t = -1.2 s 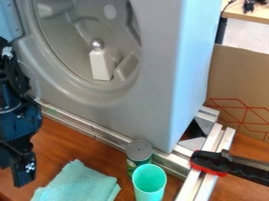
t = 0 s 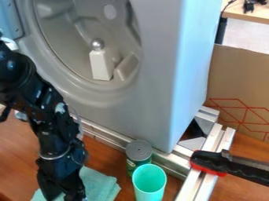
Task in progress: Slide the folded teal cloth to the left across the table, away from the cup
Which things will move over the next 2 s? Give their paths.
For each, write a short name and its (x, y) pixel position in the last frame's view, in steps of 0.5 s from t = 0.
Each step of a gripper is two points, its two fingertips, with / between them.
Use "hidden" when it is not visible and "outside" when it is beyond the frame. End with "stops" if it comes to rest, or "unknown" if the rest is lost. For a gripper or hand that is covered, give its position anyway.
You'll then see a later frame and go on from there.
folded teal cloth: (77, 190) (63, 177) (39, 159) (22, 158) (19, 162)
black robot gripper: (71, 199)/(50, 199) (58, 191)/(38, 182) (35, 175)/(15, 159) (17, 172)/(1, 156) (10, 163)/(0, 147)

